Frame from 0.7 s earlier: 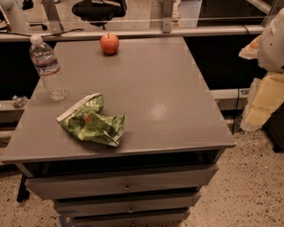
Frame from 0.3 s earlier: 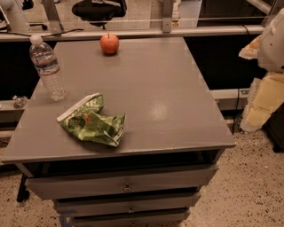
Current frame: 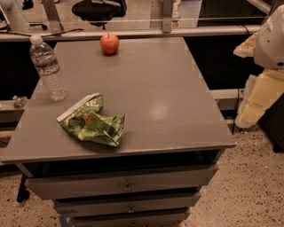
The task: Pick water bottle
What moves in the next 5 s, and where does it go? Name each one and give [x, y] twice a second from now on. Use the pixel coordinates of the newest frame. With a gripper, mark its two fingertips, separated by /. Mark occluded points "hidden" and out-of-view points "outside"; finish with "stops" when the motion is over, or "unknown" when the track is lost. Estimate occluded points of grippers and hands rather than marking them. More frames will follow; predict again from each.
robot gripper: [239, 123]/[235, 52] [201, 113]/[200, 49] [174, 106]/[178, 48] [152, 102]/[161, 48] [130, 98]/[145, 48] [109, 97]/[126, 53] [88, 96]/[107, 57] [68, 89]/[91, 52] [50, 86]/[77, 51] [37, 84]/[62, 53] [27, 78]/[45, 58]

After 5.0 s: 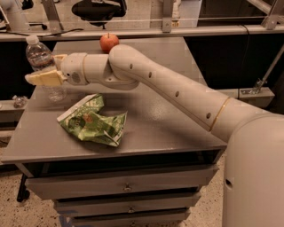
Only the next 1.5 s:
clear plastic water bottle: [46, 70] [53, 60] [59, 50] [64, 43]
robot gripper: [27, 78]/[45, 58] [35, 67]/[49, 50] [43, 57]/[53, 43] [49, 50]/[56, 38]

